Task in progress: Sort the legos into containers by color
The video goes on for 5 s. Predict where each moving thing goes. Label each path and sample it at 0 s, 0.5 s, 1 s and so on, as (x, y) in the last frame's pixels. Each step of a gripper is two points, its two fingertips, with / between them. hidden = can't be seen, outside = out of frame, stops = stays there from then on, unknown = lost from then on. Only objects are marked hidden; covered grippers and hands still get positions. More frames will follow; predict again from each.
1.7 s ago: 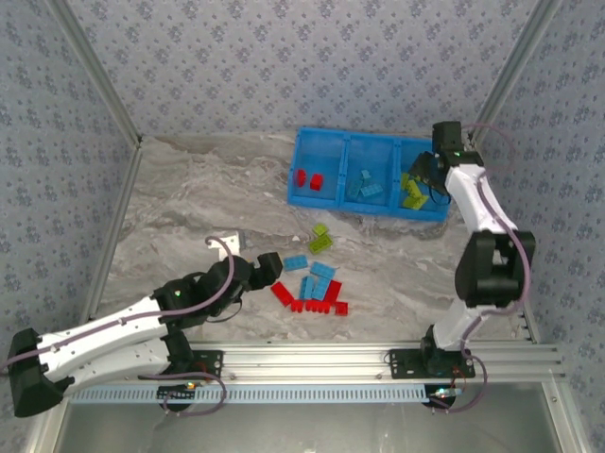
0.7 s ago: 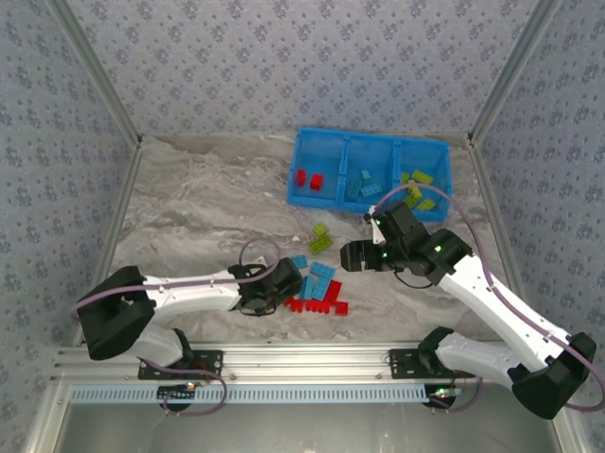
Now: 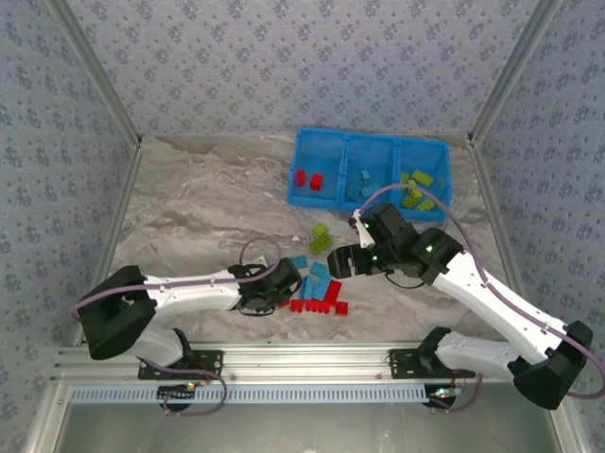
long red brick: (283, 296) hidden (318, 186) (322, 186) stops
long green brick: (320, 243) (320, 243) (320, 243) (320, 243) (323, 246) (329, 250) (334, 253) (373, 232) (422, 197) (419, 185) hidden
small red brick: (316, 181) (316, 181) hidden (312, 159) stops
robot's left gripper: (273, 296)/(282, 291) (277, 259)/(286, 256) (301, 173)/(312, 170) (290, 164)/(311, 160) (263, 235)/(282, 258) (263, 277)/(273, 309) (266, 275)/(277, 310) (292, 270)/(302, 310) (290, 262)/(306, 298) (265, 253)/(298, 266) (260, 265)/(294, 258)
robot's right gripper: (332, 265)/(360, 260) (331, 258)/(359, 253) (340, 250)/(370, 247) (352, 252)/(383, 253) (326, 253)/(356, 261) (305, 237)/(330, 247) (321, 245)/(333, 250) (365, 229)/(375, 233) (426, 184)/(440, 190) (415, 172)/(436, 181) (351, 236)/(383, 236)

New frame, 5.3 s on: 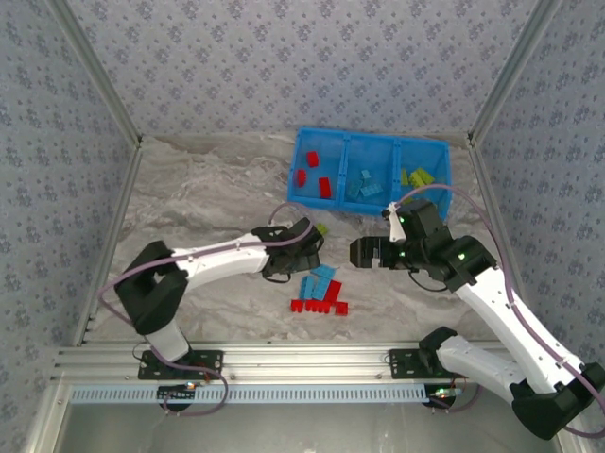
robot's left gripper: (275, 266)/(308, 258) (287, 267)/(306, 262) (300, 245)/(318, 242) (358, 176)/(375, 177) (352, 170)/(380, 175) (300, 209)/(326, 221) (304, 222)/(325, 236) (314, 230)/(325, 237) (338, 222)/(346, 228) (406, 175)/(415, 181) (406, 171)/(422, 184)
robot's right gripper: (354, 253)/(386, 253) (353, 254)/(385, 254) (341, 259)/(371, 254) (361, 248)/(394, 246) (375, 252)/(409, 252) (357, 246)/(391, 245) (355, 253)/(389, 252) (353, 253)/(388, 252) (364, 246)/(399, 246) (401, 233)/(441, 237) (415, 241)/(456, 246)

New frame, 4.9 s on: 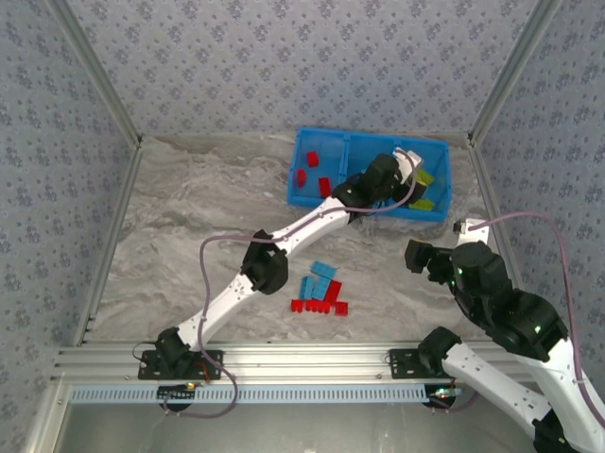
long blue brick: (322, 270) (322, 270) (322, 270) (325, 260) (328, 248) (330, 237) (346, 217) (362, 195) (372, 184) stops
robot's left gripper: (405, 172)/(422, 185) (388, 168)/(404, 183) (277, 216)/(296, 240) (242, 261)/(262, 297) (241, 265)/(261, 301) (241, 264)/(261, 300) (229, 252)/(253, 284) (227, 246)/(253, 275) (255, 261)/(271, 292) (265, 275)/(276, 305) (259, 270)/(273, 302)
robot's right gripper: (415, 241)/(455, 246) (412, 243)/(452, 249) (353, 260)/(388, 258) (320, 270)/(344, 262) (313, 275)/(332, 268) (328, 257)/(338, 255) (361, 181)/(371, 182) (361, 163)/(380, 166) (348, 275)/(371, 276) (333, 312)/(353, 310) (340, 304)/(350, 304)

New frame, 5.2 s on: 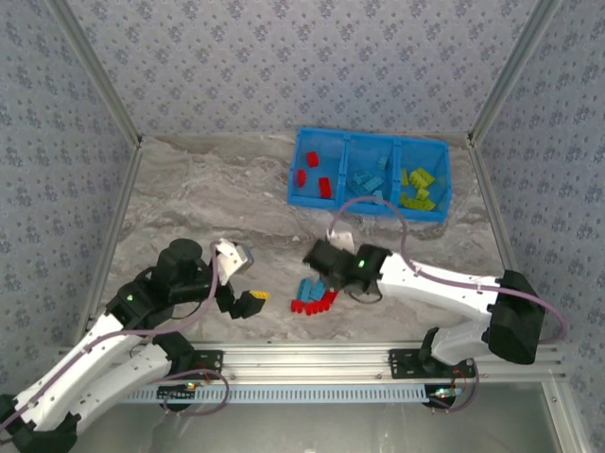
long blue brick: (304, 289) (304, 289) (304, 289) (304, 289) (304, 290) (302, 291) (293, 292) hidden hidden (358, 188) (358, 188)
robot's left gripper: (251, 262)/(268, 293) (223, 246)/(251, 270) (219, 247)/(250, 261) (256, 263)/(285, 267) (296, 275)/(318, 276) (301, 280)/(311, 280) (298, 282)/(303, 282) (332, 228)/(338, 229) (361, 159)/(375, 163) (327, 176)/(345, 183) (270, 254)/(289, 275)
robot's right gripper: (333, 273)/(342, 272) (314, 169)/(325, 169) (315, 159)/(331, 158) (336, 239)/(364, 231) (349, 275)/(380, 269) (349, 275)/(380, 269) (345, 277)/(376, 270) (349, 260)/(380, 255) (370, 249)/(404, 248) (367, 255)/(401, 255) (330, 280)/(357, 283)

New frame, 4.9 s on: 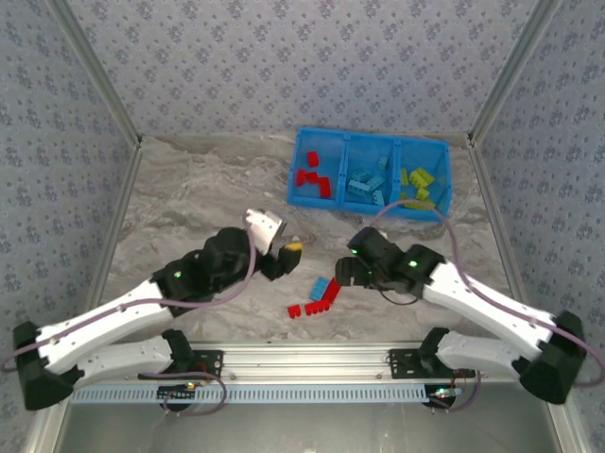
long red brick: (332, 290) (333, 290) (336, 291) hidden hidden hidden hidden (320, 170) stops
robot's left gripper: (281, 231)/(300, 245) (254, 271)/(273, 298) (256, 272)/(275, 301) (255, 271)/(275, 303) (262, 261)/(285, 289) (226, 259)/(260, 270) (247, 259)/(281, 269) (294, 267)/(326, 278) (312, 284)/(329, 290) (320, 278)/(329, 281) (369, 180)/(378, 183)
robot's right gripper: (343, 273)/(375, 275) (323, 289)/(341, 293) (334, 293)/(348, 297) (347, 290)/(357, 292) (321, 182)/(331, 182) (311, 164)/(328, 163) (327, 174)/(351, 172) (364, 268)/(394, 268) (363, 285)/(395, 287) (363, 285)/(394, 288) (381, 266)/(413, 273)

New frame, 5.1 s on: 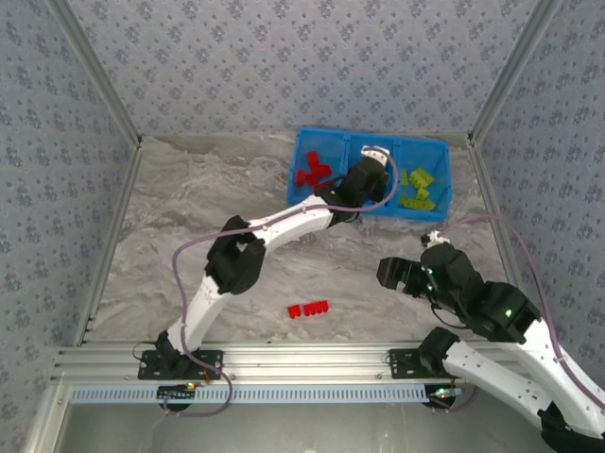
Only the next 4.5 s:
long red brick: (316, 308) (316, 308) (316, 308) (316, 308) (317, 309) (320, 312) (330, 264) (333, 217) (313, 184) (312, 186)
robot's left gripper: (372, 172)/(381, 175) (365, 151)/(385, 158) (295, 199)/(319, 218) (262, 272)/(268, 314) (264, 277)/(267, 318) (265, 280)/(267, 321) (268, 282)/(269, 324) (262, 260)/(273, 299) stops
robot's right gripper: (382, 266)/(415, 273) (388, 267)/(420, 275) (354, 280)/(386, 285) (306, 300)/(338, 312) (306, 302)/(328, 314) (327, 298)/(334, 303) (347, 280)/(353, 283) (333, 183)/(340, 184) (319, 154)/(335, 154) (355, 195)/(380, 194)

